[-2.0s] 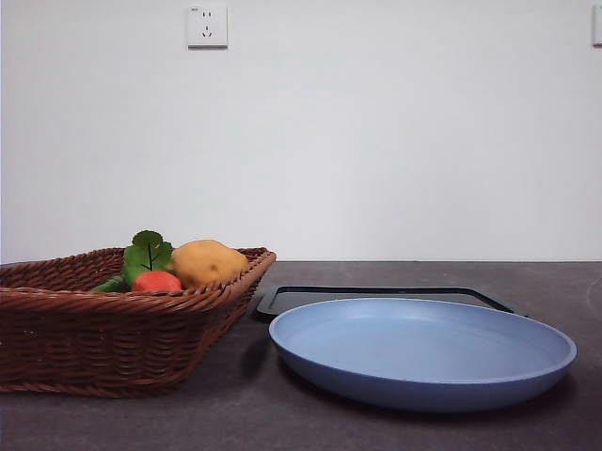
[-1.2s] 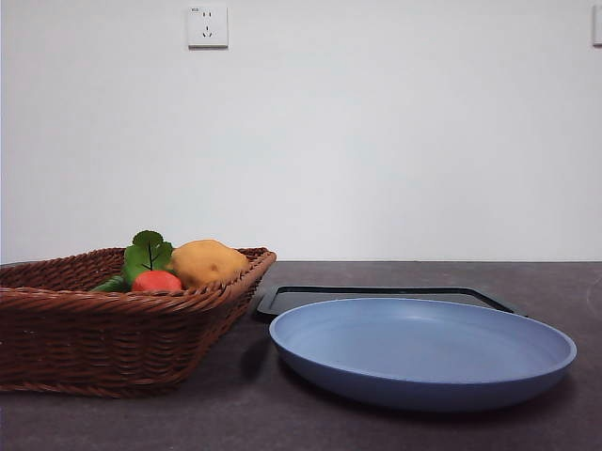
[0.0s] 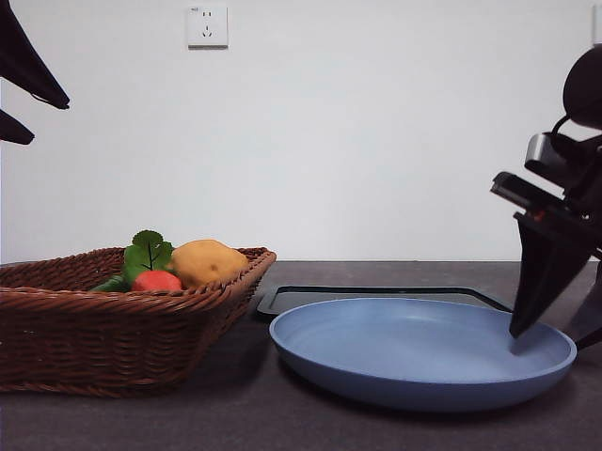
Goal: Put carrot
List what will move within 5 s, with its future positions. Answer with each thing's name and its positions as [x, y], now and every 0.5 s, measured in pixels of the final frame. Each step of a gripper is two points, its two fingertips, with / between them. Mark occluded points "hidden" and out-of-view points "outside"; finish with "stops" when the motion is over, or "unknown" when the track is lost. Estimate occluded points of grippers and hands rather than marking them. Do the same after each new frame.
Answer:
blue plate: [422, 352] [433, 310] [476, 209] [474, 202] [474, 200] [453, 213] [428, 235] [426, 265] [389, 261] [375, 287] [373, 292]
toy carrot with green leaves: [153, 282] [153, 282] [153, 282] [155, 287] [159, 292] [266, 46] [365, 154] [440, 229] [411, 243] [395, 272] [394, 277]
left gripper: [68, 106]/[33, 139] [95, 102]/[57, 145] [163, 238]/[107, 258] [187, 277]/[135, 289] [171, 307]/[132, 309] outside [427, 191]/[374, 195] [384, 36]/[335, 74] outside outside outside
right gripper: [514, 335]/[571, 350] [542, 300]/[552, 314] [593, 196]/[600, 212] [595, 189]/[600, 205] [595, 188]/[600, 204] [572, 205]/[582, 220] [551, 216]/[561, 231] [547, 248]/[557, 261] [480, 252]/[490, 254] [451, 277]/[467, 282] [467, 182]/[497, 185]

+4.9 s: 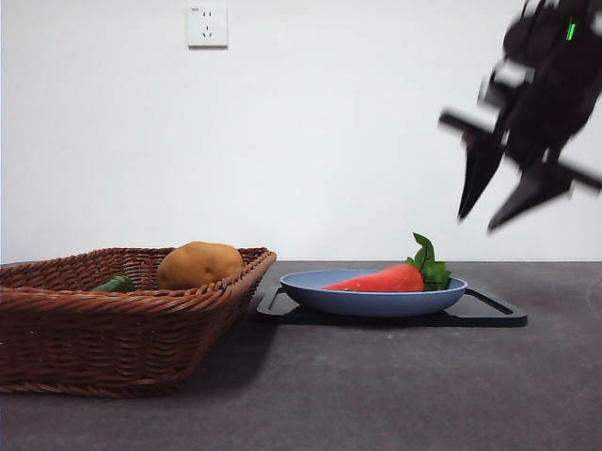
left gripper: outside [153, 0]/[117, 26] [70, 0]/[34, 30] outside outside outside outside outside outside outside outside
right gripper: [460, 220]/[489, 230] [492, 39]/[529, 11] outside outside outside outside outside outside outside outside outside

